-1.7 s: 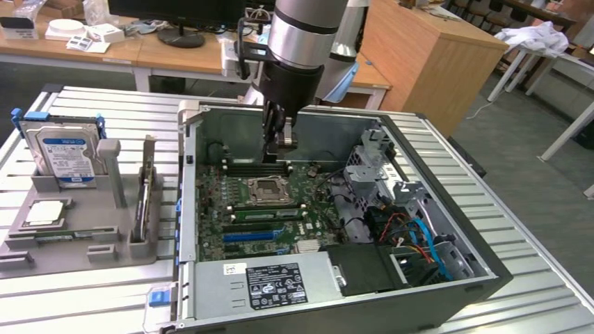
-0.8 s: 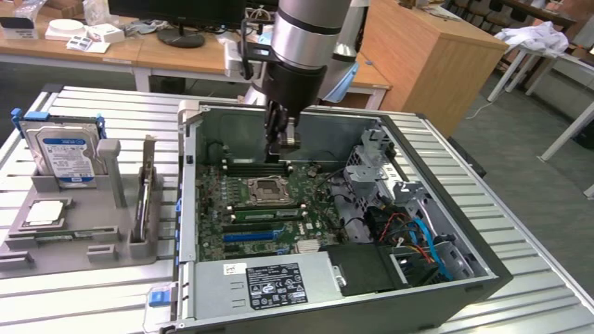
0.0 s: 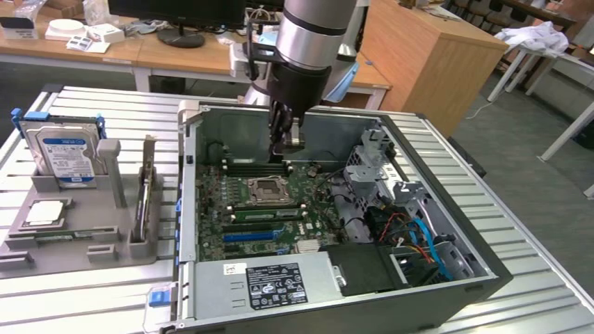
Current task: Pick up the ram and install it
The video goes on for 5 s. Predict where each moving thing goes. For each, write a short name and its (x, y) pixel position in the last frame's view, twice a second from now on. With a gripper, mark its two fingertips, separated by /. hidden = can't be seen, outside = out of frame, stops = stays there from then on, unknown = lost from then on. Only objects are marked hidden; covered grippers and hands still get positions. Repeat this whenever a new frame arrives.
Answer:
gripper: (274, 160)/(274, 161) (276, 160)/(276, 161) (278, 160)/(278, 161) (280, 160)/(280, 161) (282, 160)/(283, 161) (284, 160)/(284, 161) (286, 161)/(286, 161) stops

